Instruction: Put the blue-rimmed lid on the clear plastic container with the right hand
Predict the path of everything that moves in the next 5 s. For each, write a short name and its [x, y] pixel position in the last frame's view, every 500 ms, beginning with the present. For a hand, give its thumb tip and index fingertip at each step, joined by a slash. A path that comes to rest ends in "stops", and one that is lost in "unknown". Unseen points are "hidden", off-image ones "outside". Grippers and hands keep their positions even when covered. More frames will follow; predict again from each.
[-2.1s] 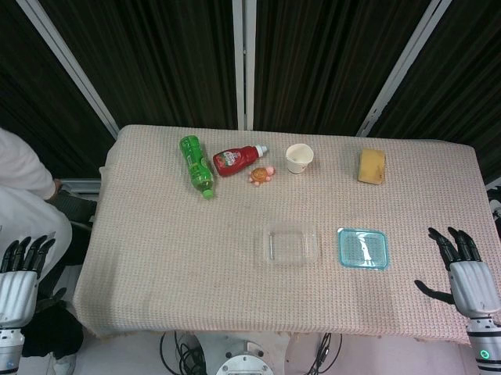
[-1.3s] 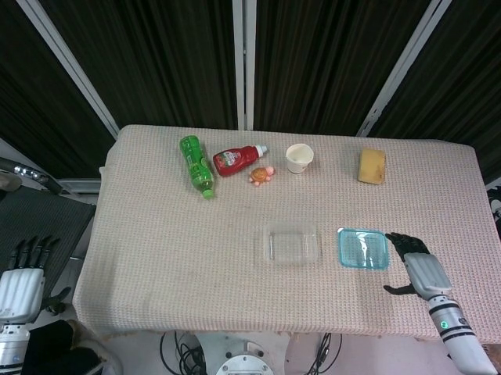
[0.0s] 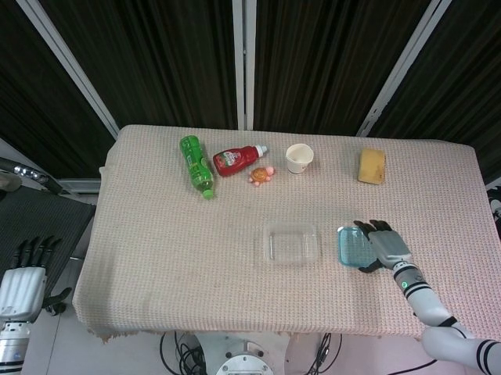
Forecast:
blue-rimmed lid: [363, 247] [355, 240] [294, 239] [292, 243] [287, 244] stops
right robot hand: [359, 269]/[354, 222] [352, 262]/[346, 213] [301, 262]/[281, 213] [294, 266]/[279, 217] [286, 267]/[276, 218] [285, 265]/[278, 216] [287, 265]/[280, 216] [285, 264]/[278, 215] [284, 265]/[276, 216] [287, 269]/[276, 220] [287, 272]/[276, 221]

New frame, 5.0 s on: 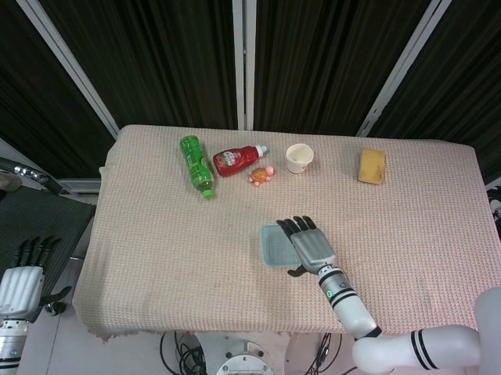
right robot hand: [287, 272]/[276, 221] [276, 257]/[276, 252] [273, 266]/[274, 262] [275, 266]/[276, 262] [274, 266]/[276, 262] [264, 250]/[265, 246] [257, 246]/[258, 243] [261, 250]/[262, 247] [268, 261]/[270, 258] [272, 271]/[274, 268] [272, 272]/[274, 269]

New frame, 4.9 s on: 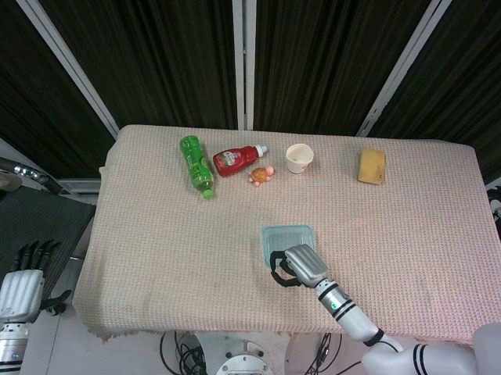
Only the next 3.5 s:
right robot hand: [272, 272]/[273, 269] [276, 275]/[276, 271] [276, 272]/[276, 269] [273, 263]/[274, 260] [259, 271]/[259, 268] [251, 275]/[251, 272] [281, 261]/[283, 250] [370, 256]/[378, 214]

